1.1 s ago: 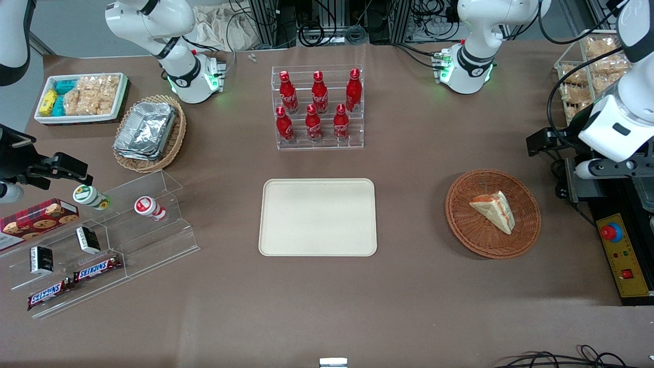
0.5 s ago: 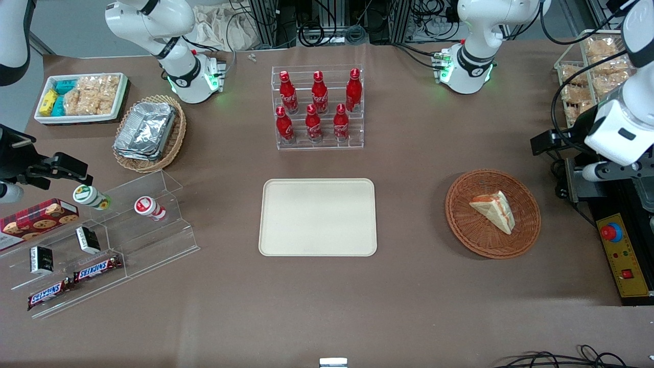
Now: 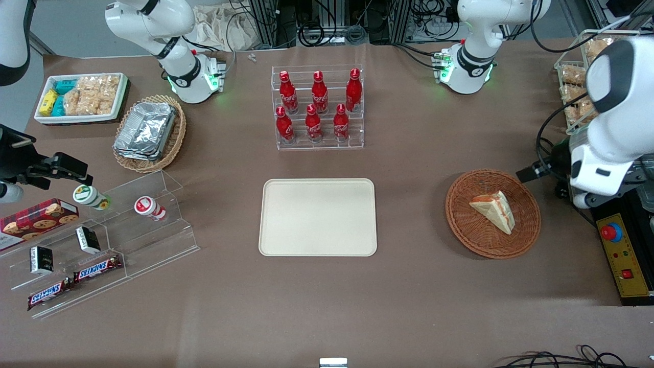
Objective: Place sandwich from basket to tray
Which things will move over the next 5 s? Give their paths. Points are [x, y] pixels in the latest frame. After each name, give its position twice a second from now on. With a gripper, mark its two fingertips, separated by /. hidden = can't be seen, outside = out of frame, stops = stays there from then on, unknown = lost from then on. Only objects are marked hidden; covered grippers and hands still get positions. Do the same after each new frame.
triangular sandwich: [495, 211] [495, 211] [495, 211] [498, 207] [490, 200] [433, 195] [382, 207] [366, 216] stops
gripper: [522, 181]/[554, 166] [500, 206]/[522, 188] [486, 220]/[504, 202] [488, 216]/[495, 209] [496, 197]/[502, 193] [422, 185]/[429, 184] [371, 195]/[377, 195] [361, 207]/[367, 208] [350, 214]/[374, 217] [383, 213]/[415, 209] [450, 187]/[487, 183]

